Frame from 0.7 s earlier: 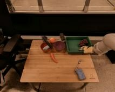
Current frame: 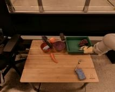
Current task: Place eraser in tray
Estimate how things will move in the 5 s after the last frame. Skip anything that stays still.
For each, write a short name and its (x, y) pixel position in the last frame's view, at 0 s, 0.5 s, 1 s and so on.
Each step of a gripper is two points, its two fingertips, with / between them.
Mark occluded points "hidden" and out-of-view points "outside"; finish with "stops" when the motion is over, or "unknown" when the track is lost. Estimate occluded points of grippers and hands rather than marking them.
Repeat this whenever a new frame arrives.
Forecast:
robot's right gripper: (86, 52)/(99, 55) (86, 52)/(99, 55) (86, 52)/(99, 55) (86, 52)/(99, 55) (83, 53)/(95, 54) (70, 54)/(81, 53) (66, 53)/(77, 52) (65, 52)/(76, 51) (62, 44)/(72, 43) (59, 41)/(69, 41) (59, 42)/(68, 41)

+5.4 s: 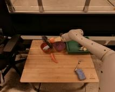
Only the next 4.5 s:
dark rectangular eraser: (62, 37) (62, 37) (62, 37) (62, 37) (62, 37) (62, 37) (62, 36) (64, 36) (69, 35) (72, 35)
robot's right gripper: (56, 40)/(65, 39) (58, 38)/(67, 36) (58, 38)/(67, 36) (59, 37)/(67, 35) (61, 38)/(70, 36) (61, 40)/(69, 38) (62, 39)/(67, 38) (65, 37)/(66, 37) (70, 36)/(71, 36) (73, 38)/(80, 38)

